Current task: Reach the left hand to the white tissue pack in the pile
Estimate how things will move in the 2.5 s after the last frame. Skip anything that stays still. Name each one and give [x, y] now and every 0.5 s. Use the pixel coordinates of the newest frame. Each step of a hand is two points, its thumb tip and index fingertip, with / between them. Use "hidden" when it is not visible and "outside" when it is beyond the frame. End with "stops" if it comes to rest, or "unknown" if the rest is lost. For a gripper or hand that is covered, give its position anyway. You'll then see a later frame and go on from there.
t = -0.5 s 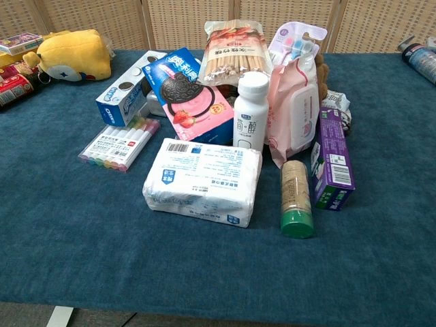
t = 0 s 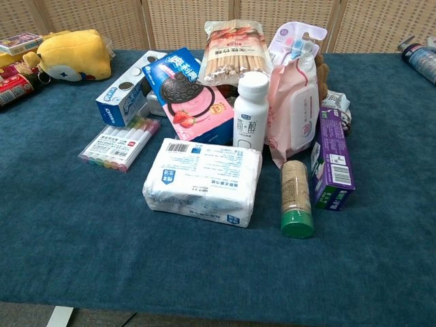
white tissue pack: [202, 182] [202, 182] [202, 182] [202, 179] [204, 139] [178, 38]
pink and blue Oreo box: [190, 97] [190, 97] [190, 97] [187, 98] [182, 107] [181, 119]
five-fingered robot hand: outside [87, 185]/[146, 95] [156, 216]/[219, 132] [178, 210]/[222, 152] [185, 164]/[218, 107] [159, 62]/[198, 0]

